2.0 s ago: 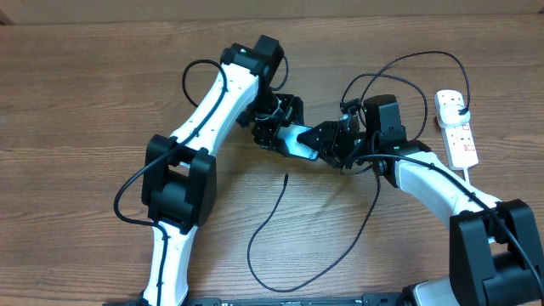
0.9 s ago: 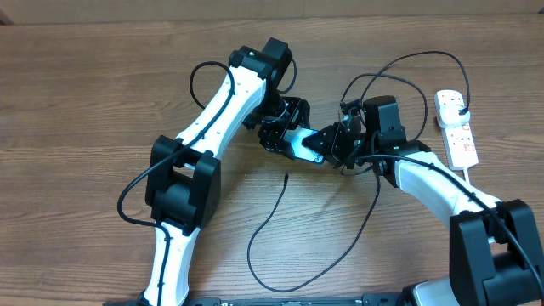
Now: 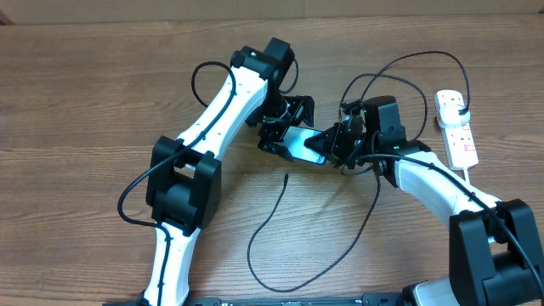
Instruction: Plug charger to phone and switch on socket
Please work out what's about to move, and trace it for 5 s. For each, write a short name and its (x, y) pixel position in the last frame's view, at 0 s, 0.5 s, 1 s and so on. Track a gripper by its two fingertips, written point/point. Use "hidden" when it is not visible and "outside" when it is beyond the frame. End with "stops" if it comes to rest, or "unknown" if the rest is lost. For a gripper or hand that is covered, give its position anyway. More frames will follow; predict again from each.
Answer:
Galaxy phone with blue screen: (303, 144) (309, 137) (304, 113) (305, 90) (310, 79) (310, 74) (313, 72) (312, 73) (311, 76) (312, 76) (317, 79)
robot's left gripper: (291, 158)/(309, 124) (254, 136)/(275, 102) (261, 106)/(282, 72) (261, 74)/(275, 41) (284, 77)/(295, 43) (304, 72)/(316, 38) (305, 72)/(316, 36) (307, 65)/(313, 43) (308, 59)/(312, 49) (310, 55)/(310, 54) (313, 58)/(313, 58)
robot's right gripper: (308, 144)/(308, 144) (319, 137)/(319, 137) (314, 111)/(314, 111) (317, 92)/(317, 92) (323, 78)/(323, 78) (318, 77)/(318, 77) (319, 76)/(319, 76) (317, 77)/(316, 77) (316, 79)/(316, 79) (316, 79)/(316, 79) (313, 61)/(305, 97)

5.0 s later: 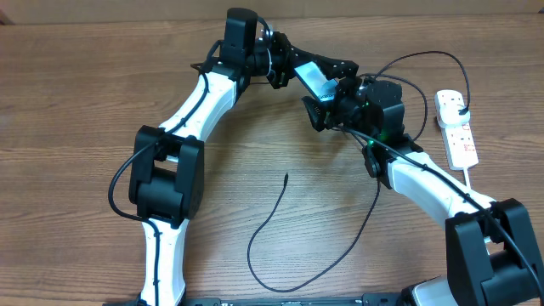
Galaxy phone with blue screen: (317, 79) (252, 62) (229, 68) (216, 71) stops
robot's left gripper: (313, 58)/(313, 58) (248, 39)/(248, 39) (222, 43)/(222, 43) stops
robot's right gripper: (313, 61)/(305, 97) (326, 64)/(321, 98) (308, 65)/(315, 99) (300, 111)/(339, 131) (278, 157)/(316, 171) (275, 171)/(312, 185) (278, 177)/(309, 189) (274, 186)/(305, 195) (275, 187)/(304, 194) (288, 188)/(289, 188) (271, 183)/(271, 183)

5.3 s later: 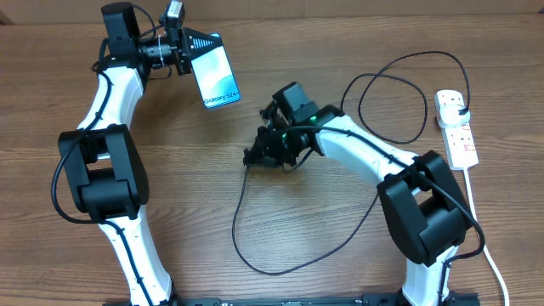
Galaxy phone with blue screen: (215, 71) (201, 70) (199, 70) (205, 70) stops
black charger cable plug: (246, 156) (224, 130) (217, 117) stops
robot's left gripper: (218, 42)/(218, 42) (203, 41)/(203, 41) (205, 41)/(205, 41) (210, 41)/(210, 41) stops
robot's right gripper: (246, 161)/(246, 161) (225, 139)/(225, 139) (219, 126)/(219, 126) stops

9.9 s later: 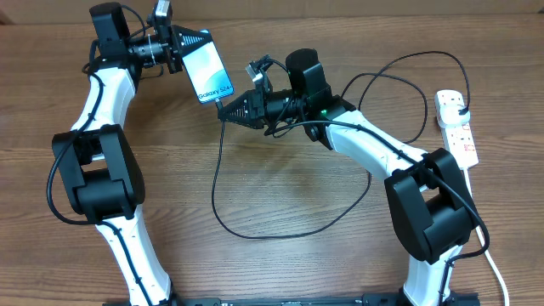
Galaxy phone with blue screen: (207, 66) (207, 66) (207, 65) (207, 65) (203, 66) (200, 66) (199, 65) (196, 65) (193, 64) (194, 58) (194, 57)
black charger cable plug: (219, 105) (219, 105) (218, 105) (218, 105) (217, 105) (216, 104) (217, 102) (218, 99) (219, 97) (217, 93) (217, 92)
robot's left gripper: (212, 39)/(212, 39) (212, 39)/(212, 38) (212, 38)/(212, 38) (212, 38)/(212, 38) (207, 39)/(207, 38) (205, 39)/(205, 38) (203, 37)/(203, 37) (196, 37)/(196, 37) (195, 37)/(195, 36) (192, 32)/(192, 31) (193, 32)/(192, 31)
robot's right gripper: (222, 113)/(222, 114) (222, 113)/(222, 113) (221, 111)/(221, 111) (222, 113)/(222, 113) (222, 111)/(222, 111) (222, 110)/(222, 110) (222, 108)/(222, 108) (223, 106)/(223, 106) (224, 105)/(224, 105) (222, 100)/(222, 100) (222, 100)/(222, 101)

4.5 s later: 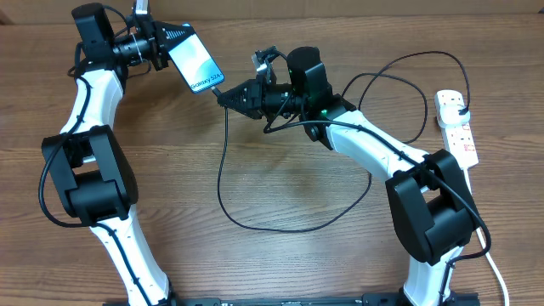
robot's left gripper: (192, 32)/(192, 31) (192, 32)/(192, 31) (193, 32)/(193, 32) (197, 32)/(197, 32) (197, 32)/(197, 32) (199, 32)/(199, 32) (200, 32)/(200, 32) (201, 31)/(201, 31) (203, 31)/(203, 31) stops

